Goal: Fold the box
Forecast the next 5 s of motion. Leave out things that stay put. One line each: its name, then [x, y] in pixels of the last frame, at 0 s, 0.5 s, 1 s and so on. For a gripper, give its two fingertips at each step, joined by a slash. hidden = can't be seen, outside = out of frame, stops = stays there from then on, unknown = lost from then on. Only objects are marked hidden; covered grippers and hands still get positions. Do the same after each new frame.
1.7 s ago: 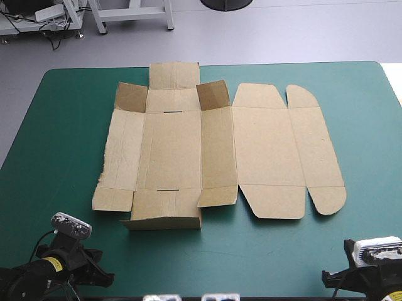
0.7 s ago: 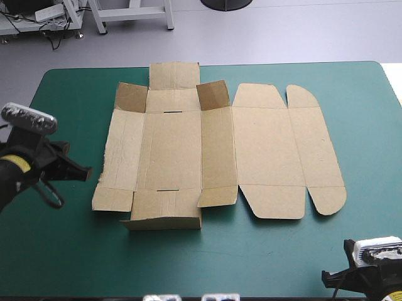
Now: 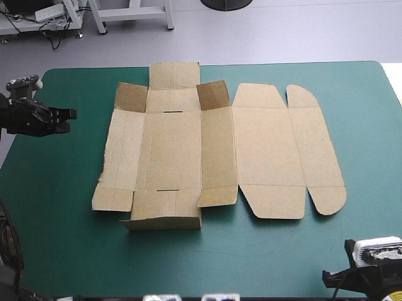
brown cardboard box: [219, 149] [219, 149] [219, 149] [219, 149] [220, 149] [223, 153] [228, 159] [232, 164] [229, 166] [216, 179] [207, 188]
left gripper: [68, 127]/[68, 130] [83, 141]/[78, 146] [98, 155]/[88, 162] [111, 162]/[100, 169] [123, 163]/[114, 168] [130, 155]/[124, 159] [135, 142]/[130, 143] [143, 125]/[140, 124] [171, 94]/[169, 91] [182, 102]/[182, 98] [173, 129]/[173, 125]
right gripper: [346, 242]/[351, 240] [349, 245]/[354, 243] [352, 248]/[357, 246] [354, 249]/[358, 247] [355, 249]/[359, 247] [355, 248]/[360, 246] [356, 246]/[361, 244] [357, 245]/[361, 243] [357, 245]/[362, 243] [359, 238]/[364, 236] [360, 207]/[366, 204]

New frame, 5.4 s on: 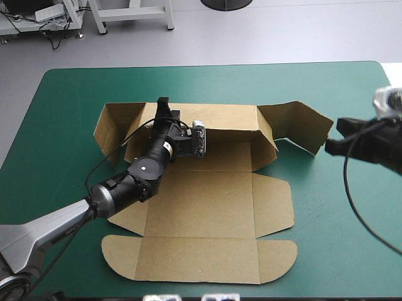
brown cardboard box: [204, 189] [202, 188] [200, 188] [197, 188] [195, 188] [194, 188] [193, 188] [194, 187] [197, 184] [200, 184] [202, 183]
left gripper: [175, 134]/[175, 130] [173, 131]/[173, 127] [171, 129]/[171, 126] [170, 128]/[170, 125] [168, 127]/[168, 124] [168, 127]/[168, 124] [169, 128]/[169, 124] [169, 128]/[169, 124] [170, 129]/[170, 125] [174, 130]/[175, 123] [174, 129]/[178, 113]
right gripper: [337, 126]/[339, 120] [298, 82]/[299, 77] [288, 85]/[288, 80] [283, 98]/[283, 93] [278, 111]/[278, 107] [267, 139]/[267, 135] [260, 145]/[261, 144] [254, 146]/[259, 150] [242, 130]/[253, 144] [244, 117]/[251, 134] [243, 113]/[247, 131]

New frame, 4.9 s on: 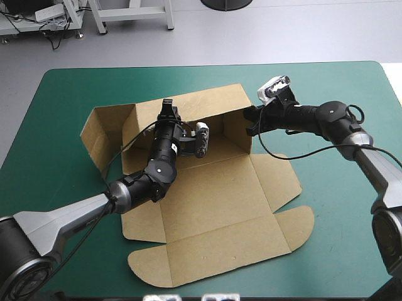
brown cardboard box: [201, 182] [208, 184] [212, 185] [213, 199] [214, 210] [201, 187] [193, 170] [195, 169] stops
left gripper: [171, 130]/[176, 114] [192, 124]/[190, 111] [182, 119]/[174, 108] [111, 105]/[100, 94] [63, 105]/[55, 96] [62, 118]/[58, 109] [67, 122]/[64, 113] [66, 122]/[63, 114] [65, 122]/[62, 115] [65, 123]/[63, 118] [65, 135]/[63, 132]
right gripper: [243, 114]/[247, 131] [245, 113]/[248, 128] [248, 114]/[251, 126] [254, 126]/[258, 133] [259, 132]/[263, 136] [260, 122]/[266, 126] [261, 112]/[267, 117] [263, 104]/[267, 113] [265, 97]/[268, 109] [275, 98]/[278, 111] [260, 107]/[269, 113]

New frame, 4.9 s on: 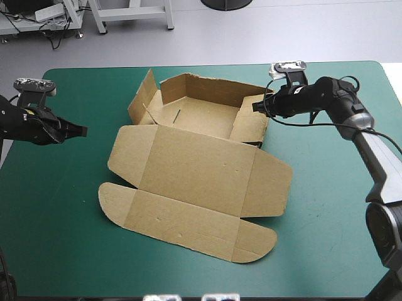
brown cardboard box: [197, 169] [197, 169] [207, 159] [216, 150] [222, 140] [219, 133] [219, 118] [223, 111] [228, 110] [232, 106] [229, 107]
left gripper: [65, 135]/[63, 132] [65, 135]/[63, 132] [65, 125]/[64, 122] [66, 114]/[64, 110] [69, 102]/[68, 99] [78, 90]/[77, 86] [97, 79]/[96, 75] [113, 75]/[113, 71] [125, 75]/[124, 71] [131, 75]/[130, 70] [136, 79]/[135, 72]
right gripper: [261, 105]/[269, 112] [259, 119]/[268, 122] [267, 103]/[275, 107] [275, 86]/[283, 91] [285, 72]/[292, 79] [299, 61]/[306, 73] [306, 50]/[313, 66] [306, 44]/[313, 61] [304, 43]/[311, 59] [302, 42]/[309, 56] [294, 43]/[301, 56]

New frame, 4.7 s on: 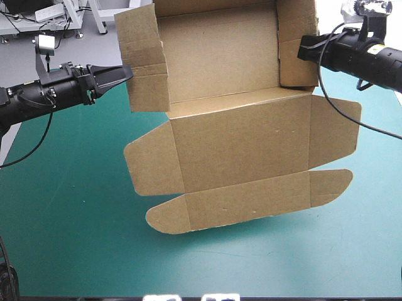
brown cardboard box: [234, 103] [225, 111] [217, 119] [207, 121] [203, 163] [205, 192] [206, 198] stops
left gripper: [133, 75]/[131, 68] [140, 82]/[139, 75] [147, 88]/[146, 82] [135, 83]/[130, 90] [134, 106]/[124, 111] [147, 132]/[137, 134] [151, 142]/[142, 143] [156, 148]/[142, 145] [153, 141]/[137, 136] [143, 126]/[128, 117] [134, 112]/[120, 99]
right gripper: [301, 41]/[308, 54] [286, 45]/[293, 57] [271, 49]/[278, 61] [257, 56]/[264, 67] [257, 90]/[266, 96] [251, 118]/[260, 122] [247, 129]/[256, 132] [246, 130]/[255, 133] [246, 128]/[257, 132] [247, 124]/[260, 129] [247, 120]/[263, 125]

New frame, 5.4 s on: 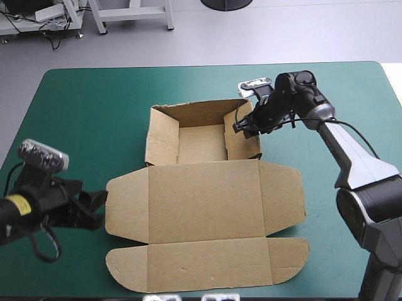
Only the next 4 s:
brown cardboard box: [205, 198] [245, 192] [333, 176] [337, 177] stops
left gripper: [107, 194]/[82, 183] [99, 233]/[83, 224] [97, 231]/[84, 224] [97, 231]/[84, 224] [94, 229]/[85, 224] [91, 230]/[85, 226] [89, 241]/[86, 238] [90, 251]/[87, 249] [92, 253]/[89, 250]
right gripper: [246, 135]/[260, 133] [273, 122]/[281, 124] [391, 122]/[400, 124] [386, 127]/[401, 128] [391, 114]/[401, 117] [395, 112]/[401, 114] [380, 171]/[390, 168] [355, 218]/[364, 218] [346, 232]/[354, 231]

